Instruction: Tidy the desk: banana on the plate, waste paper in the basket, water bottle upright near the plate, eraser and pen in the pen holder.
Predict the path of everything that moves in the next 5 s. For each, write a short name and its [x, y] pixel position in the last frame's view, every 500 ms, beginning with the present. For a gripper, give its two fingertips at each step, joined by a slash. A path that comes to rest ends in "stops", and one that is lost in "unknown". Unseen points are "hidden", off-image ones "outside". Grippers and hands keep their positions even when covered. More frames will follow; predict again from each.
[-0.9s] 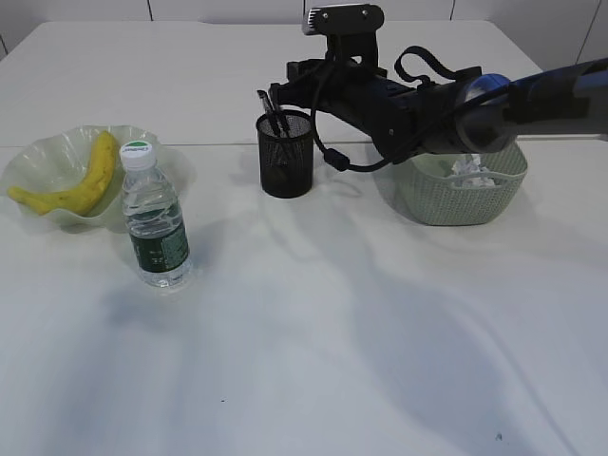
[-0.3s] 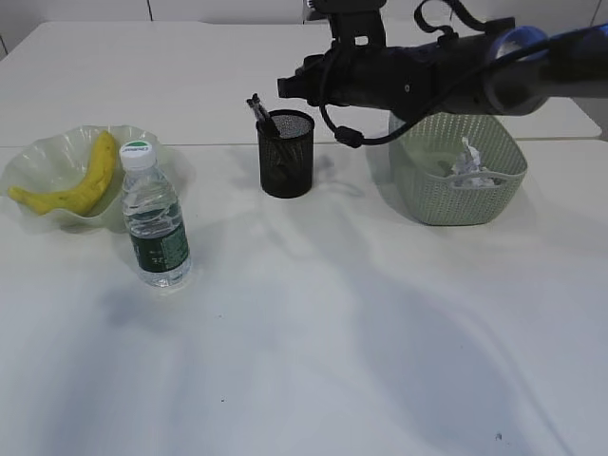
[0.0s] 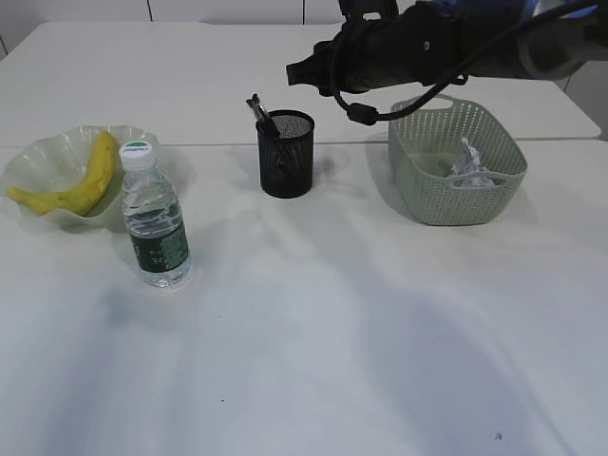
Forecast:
robot's right gripper: [309, 78]/[327, 74] [351, 116]/[370, 111] [448, 140]/[469, 137] [543, 140]/[567, 140] [587, 185]/outside outside outside stops

